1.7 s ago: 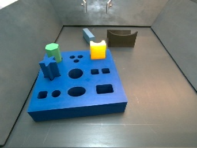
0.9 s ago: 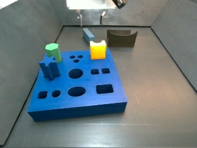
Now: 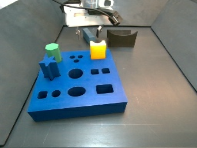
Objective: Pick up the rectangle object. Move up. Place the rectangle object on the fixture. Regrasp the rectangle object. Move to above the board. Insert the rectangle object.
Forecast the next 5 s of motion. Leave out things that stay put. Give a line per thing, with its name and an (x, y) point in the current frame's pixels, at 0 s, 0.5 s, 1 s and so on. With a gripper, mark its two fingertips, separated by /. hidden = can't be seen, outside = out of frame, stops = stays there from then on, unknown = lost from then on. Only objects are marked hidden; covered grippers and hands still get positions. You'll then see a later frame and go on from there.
blue-gray rectangular block: (89, 36) (87, 37) (87, 37) (88, 37) (89, 37) (89, 36) (90, 36) (90, 34) (91, 29) (92, 21) (93, 14)
gripper: (97, 38)/(81, 40) (90, 38)/(83, 39) (91, 37)/(83, 38) (91, 37)/(84, 38) (92, 37)/(85, 38) (93, 36)/(86, 38) (94, 36)/(87, 37) (94, 35)/(87, 36) (94, 30)/(87, 32) (95, 20)/(87, 22) (94, 8)/(86, 9)

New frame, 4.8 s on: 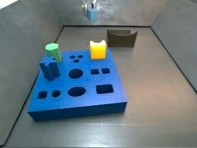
blue-gray rectangular block: (91, 14) (97, 14) (102, 14) (107, 15) (114, 16) (124, 2) (123, 1) (123, 1) (123, 3) (122, 16) (122, 28)
gripper: (95, 14)/(86, 15) (94, 2)/(86, 3) (102, 10)/(93, 10) (111, 15)/(102, 15) (118, 17)/(110, 17) (128, 3)/(119, 3) (128, 2)/(119, 2) (128, 2)/(119, 2) (128, 4)/(119, 4) (126, 20)/(118, 20) (126, 32)/(118, 32)

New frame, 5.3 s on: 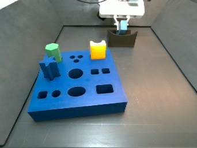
gripper: (126, 32)/(118, 32) (133, 26)/(115, 26) (136, 12)/(116, 12) (139, 3)/(118, 2) (143, 1)/outside (142, 2)/outside (141, 2)/outside (140, 2)/outside (139, 1)/outside (139, 0)/outside outside

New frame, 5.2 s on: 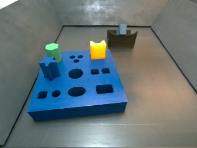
blue-gray rectangular block: (121, 32) (121, 32) (121, 32) (121, 32) (121, 32) (121, 32) (121, 32) (125, 26) hidden hidden hidden
gripper: outside outside outside (134, 5)/(114, 4) (132, 20)/(113, 21) (130, 31)/(112, 32) (130, 33)/(113, 33) (127, 34)/(119, 34) (134, 20)/(125, 20) (141, 5)/(131, 5) outside

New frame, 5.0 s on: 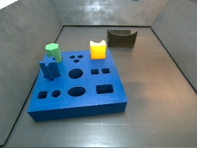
blue-gray rectangular block: hidden hidden hidden hidden (115, 4) (105, 15) (96, 25) (95, 27) (92, 38) (88, 48) (91, 52)
gripper: outside outside outside outside (116, 9)/(101, 7) (105, 23)/(90, 22) (105, 25)/(89, 24) (104, 27)/(88, 25) (101, 42)/(84, 41) (98, 54)/(80, 53) (100, 56)/(83, 54)

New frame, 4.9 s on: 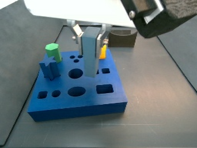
blue-gray rectangular block: (91, 51) (88, 56) (93, 47) (97, 47) (100, 47) (105, 47) (107, 52) (106, 53) (106, 53) stops
gripper: (100, 56)/(83, 53) (97, 60)/(81, 57) (103, 52)/(87, 49) (104, 52)/(89, 49) (107, 51)/(93, 48) (112, 51)/(97, 47) (113, 55)/(99, 50) (114, 58)/(100, 53) stops

